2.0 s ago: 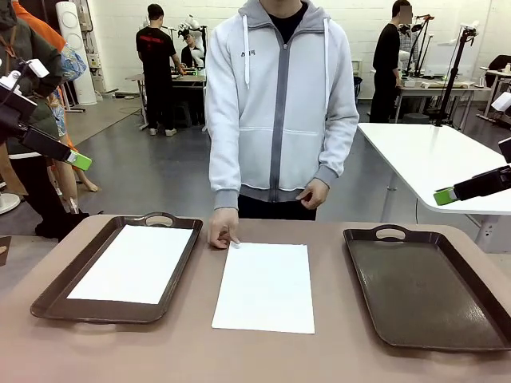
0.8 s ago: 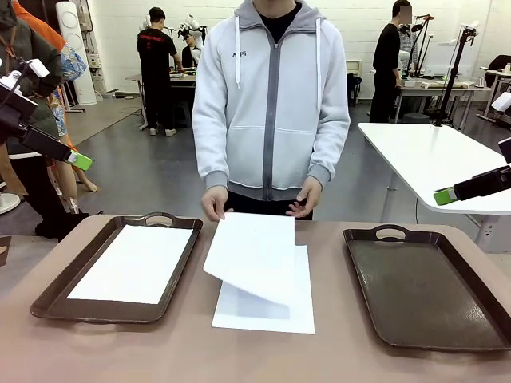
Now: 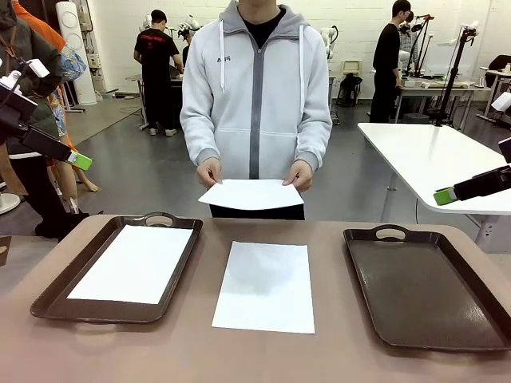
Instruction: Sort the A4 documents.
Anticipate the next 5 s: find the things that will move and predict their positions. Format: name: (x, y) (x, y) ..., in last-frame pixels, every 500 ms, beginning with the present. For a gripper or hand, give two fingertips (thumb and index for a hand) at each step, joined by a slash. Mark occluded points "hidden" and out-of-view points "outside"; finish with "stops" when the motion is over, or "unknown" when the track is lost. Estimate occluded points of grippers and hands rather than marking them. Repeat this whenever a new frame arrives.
hand on the left: (220, 183)/(216, 187) (226, 179)/(218, 185) (232, 181)/(223, 183) (231, 181)/(222, 184) (226, 181)/(218, 183) (224, 181)/(216, 182) (228, 181)/(219, 182) (233, 182)/(224, 182) (235, 181)/(226, 181) stops
hand on the right: (283, 184)/(292, 188) (282, 183)/(292, 187) (281, 179)/(290, 184) (280, 181)/(289, 185) (296, 183)/(294, 189) (349, 196)/(360, 209) (379, 205)/(404, 222) (383, 207)/(408, 225) (385, 209)/(409, 226) stops
robot's right gripper: (460, 193)/(437, 199) (460, 193)/(437, 199) (460, 193)/(437, 199) (460, 193)/(437, 199) (460, 193)/(437, 199) (460, 193)/(437, 199) (460, 193)/(437, 199) (460, 193)/(437, 199) (458, 198)/(434, 203) (428, 211)/(402, 205) (370, 222)/(346, 202)

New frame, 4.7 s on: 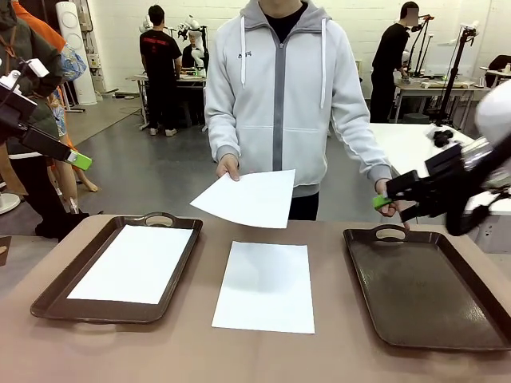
robot's right gripper: (403, 217)/(377, 204) (353, 219)/(332, 196) (318, 213)/(304, 184) (295, 210)/(284, 177) (280, 212)/(273, 179) (282, 212)/(276, 179) (278, 211)/(273, 178) (274, 207)/(270, 183) (270, 201)/(268, 193) (270, 197)/(270, 196) (270, 197)/(270, 197)

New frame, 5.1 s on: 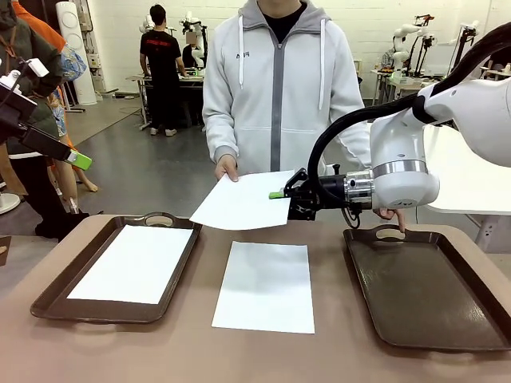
white A4 sheet: (248, 200) (248, 205) (254, 211) (254, 209) (264, 207) (288, 202) (351, 208) (378, 239) (393, 257) (405, 259) (411, 277)
hand on the left: (236, 180)/(225, 182) (232, 184)/(224, 190) (230, 190)/(228, 198) (231, 192)/(233, 200) (232, 196)/(235, 203) (228, 203)/(230, 207) (220, 214)/(214, 216) stops
robot's right gripper: (269, 197)/(269, 197) (270, 197)/(270, 197) (270, 197)/(270, 197) (270, 197)/(270, 197) (270, 197)/(270, 197) (299, 181)/(299, 180) (363, 190)/(363, 189) (381, 219)/(381, 219) (396, 239)/(396, 238) (418, 247)/(418, 247) (427, 266)/(427, 266)

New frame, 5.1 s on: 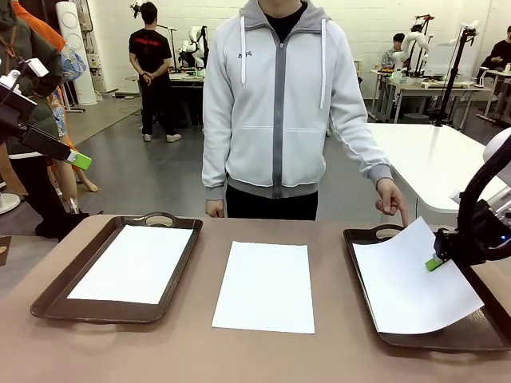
hand on the right: (386, 210)/(406, 227) (376, 195)/(377, 204) (357, 202)/(359, 209) (338, 209)/(342, 213) (319, 216)/(324, 217) stops
robot's right gripper: (428, 268)/(428, 268) (434, 267)/(433, 267) (431, 267)/(430, 267) (431, 269)/(430, 269) (436, 270)/(428, 264) (451, 270)/(428, 254) (461, 271)/(433, 254) stops

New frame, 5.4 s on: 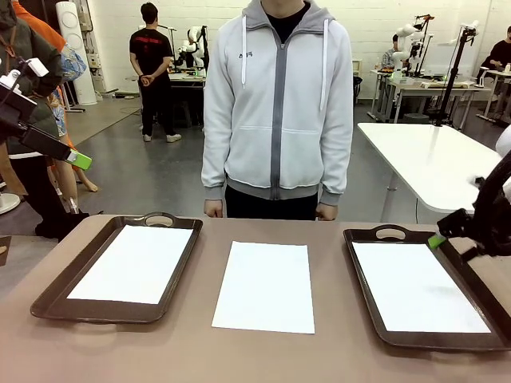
hand on the left: (220, 215)/(213, 216) (220, 215)/(213, 216) (221, 215)/(215, 216) (222, 215)/(216, 216) (221, 215)/(215, 216) (219, 215)/(214, 216) (218, 215)/(213, 216) (222, 218)/(214, 219) (237, 230)/(221, 235) (243, 245)/(227, 245) (236, 238)/(227, 237)
hand on the right: (319, 219)/(324, 219) (319, 219)/(324, 219) (319, 219)/(324, 219) (320, 217)/(325, 217) (319, 218)/(324, 218) (317, 219)/(322, 219) (316, 219)/(321, 219) (315, 217)/(320, 219) (306, 210)/(311, 216) (299, 202)/(304, 210) (296, 201)/(301, 208)
robot's right gripper: (462, 263)/(432, 247) (423, 205)/(403, 203) (410, 191)/(398, 194) (411, 185)/(400, 187) (425, 191)/(411, 191) (432, 190)/(418, 190) stops

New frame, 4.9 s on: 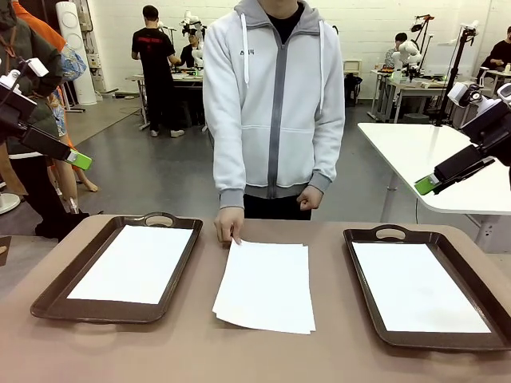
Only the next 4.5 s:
white A4 sheet: (263, 285) (254, 269) (261, 228) (260, 195) (258, 186) (266, 184) (269, 184) (255, 187) (239, 190) (244, 194)
hand on the left: (240, 243)/(229, 241) (223, 219)/(218, 223) (224, 197)/(219, 200) (227, 178)/(220, 181) (240, 175)/(232, 178) (249, 175)/(240, 177) (249, 176)/(240, 178) (237, 177)/(229, 178) (223, 176)/(216, 176) (231, 176)/(222, 176)
hand on the right: (298, 200)/(303, 207) (289, 202)/(291, 211) (285, 187)/(291, 193) (282, 176)/(292, 179) (290, 173)/(299, 176) (297, 173)/(306, 176) (297, 173)/(306, 176) (339, 189)/(353, 197) (394, 211)/(416, 225) (394, 211)/(416, 226)

